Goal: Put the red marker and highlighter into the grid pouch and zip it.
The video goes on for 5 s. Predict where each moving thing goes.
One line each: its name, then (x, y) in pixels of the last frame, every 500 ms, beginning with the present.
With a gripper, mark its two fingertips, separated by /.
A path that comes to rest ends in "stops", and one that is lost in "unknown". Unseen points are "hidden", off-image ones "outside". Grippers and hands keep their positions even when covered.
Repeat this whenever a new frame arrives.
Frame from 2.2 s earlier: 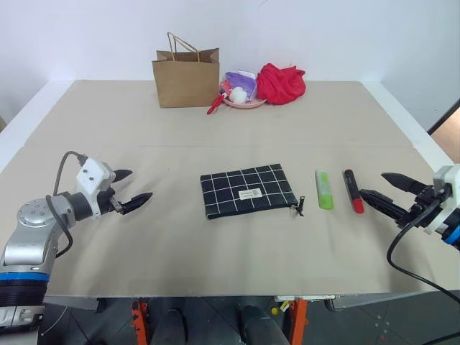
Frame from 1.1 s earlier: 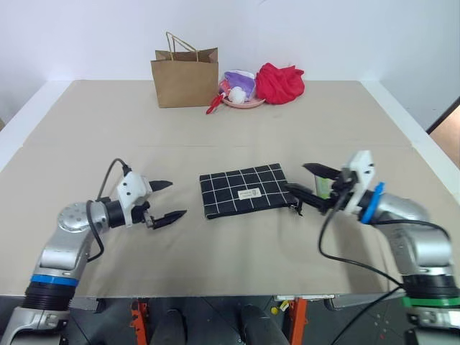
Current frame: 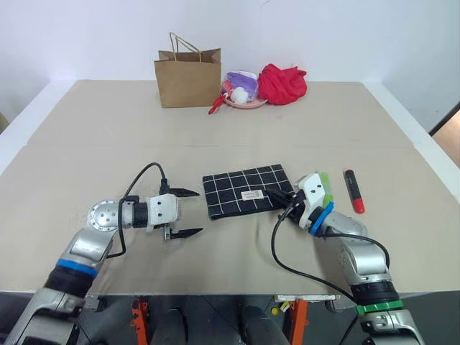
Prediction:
black grid pouch: (249, 192) (249, 191) (252, 188) (255, 187) (257, 193) (257, 192) (258, 191) (259, 190) (263, 188) (264, 185) (263, 183)
left gripper: (200, 194)/(203, 229) (215, 189)/(215, 219) (222, 201)/(221, 212) (225, 200)/(222, 203) (221, 198)/(218, 201) (222, 197)/(219, 200) (223, 196)/(220, 199) (225, 196)/(222, 198) (231, 196)/(229, 200) (235, 197)/(233, 201) (235, 198)/(233, 201)
right gripper: (264, 191)/(270, 189) (263, 191)/(268, 188) (265, 189)/(271, 185) (277, 184)/(292, 172) (288, 211)/(309, 190) (287, 204)/(302, 190) (287, 197)/(295, 189) (280, 193)/(283, 190) (248, 186)/(251, 183) (225, 183)/(228, 179) (216, 184)/(219, 181)

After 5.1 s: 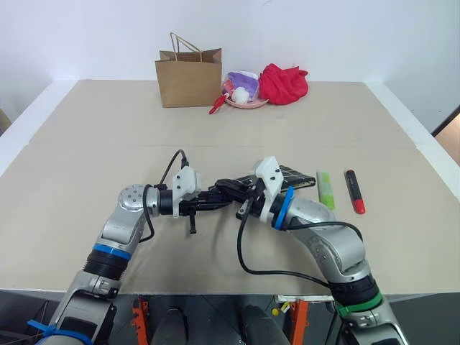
black grid pouch: (262, 183) (265, 190) (267, 199) (261, 197) (259, 196) (261, 198) (265, 201) (269, 203) (273, 204) stops
green highlighter: (324, 190) (324, 190) (324, 190) (324, 190) (327, 176) (324, 149) (319, 174) (314, 199) (307, 214) (298, 212) (290, 210)
left gripper: (235, 198)/(233, 201) (232, 199)/(229, 203) (227, 202)/(224, 205) (222, 197)/(219, 200) (220, 196)/(217, 200) (221, 199)/(217, 203) (224, 200)/(221, 204) (227, 201)/(224, 206) (230, 204)/(227, 209) stops
right gripper: (215, 185)/(218, 181) (247, 185)/(263, 178) (307, 182)/(336, 178) (314, 192)/(335, 189) (319, 184)/(334, 178) (317, 161)/(332, 150) (316, 186)/(326, 172) (314, 211)/(321, 195) (312, 224)/(318, 207) (325, 214)/(339, 200) (338, 203)/(360, 193)

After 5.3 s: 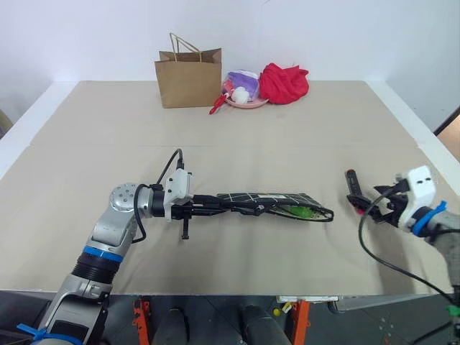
right gripper: (346, 196)/(374, 188) (342, 197)/(372, 190) (344, 196)/(374, 190) (344, 196)/(374, 190) (344, 196)/(374, 190) (344, 196)/(374, 190) (344, 196)/(374, 190) (343, 196)/(373, 191) (342, 196)/(369, 196) (342, 196)/(366, 195) (347, 199)/(359, 195)

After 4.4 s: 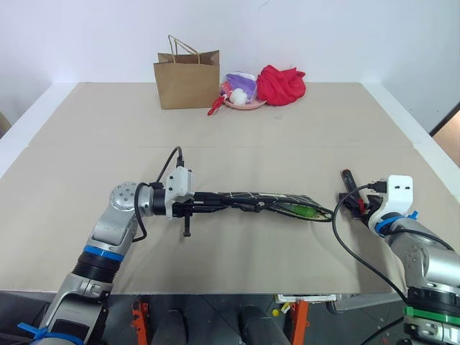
black grid pouch: (275, 204) (274, 203) (275, 204) (275, 204) (273, 202) (271, 199) (268, 196) (265, 191) (269, 197) stops
black marker with red cap: (354, 191) (351, 191) (329, 177) (314, 208) (307, 213) (297, 206) (287, 200) (278, 194) (275, 198) stops
right gripper: (341, 196)/(367, 196) (346, 199)/(360, 195) (330, 188)/(339, 179) (322, 219)/(329, 206) (317, 225)/(324, 210) (307, 218)/(316, 204) (298, 211)/(308, 198) (296, 226)/(300, 196) (303, 225)/(302, 188) (275, 209)/(276, 181) (263, 203)/(264, 190)

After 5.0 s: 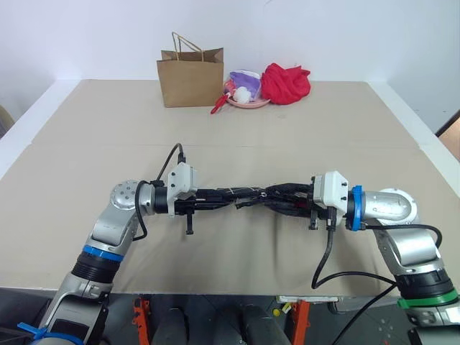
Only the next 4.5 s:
right gripper: (263, 203)/(264, 190) (264, 202)/(266, 196) (266, 205)/(268, 195) (270, 211)/(268, 201) (264, 211)/(266, 201) (252, 215)/(254, 202) (248, 213)/(249, 206) (247, 211)/(248, 207) (283, 204)/(284, 198) (305, 207)/(307, 199)

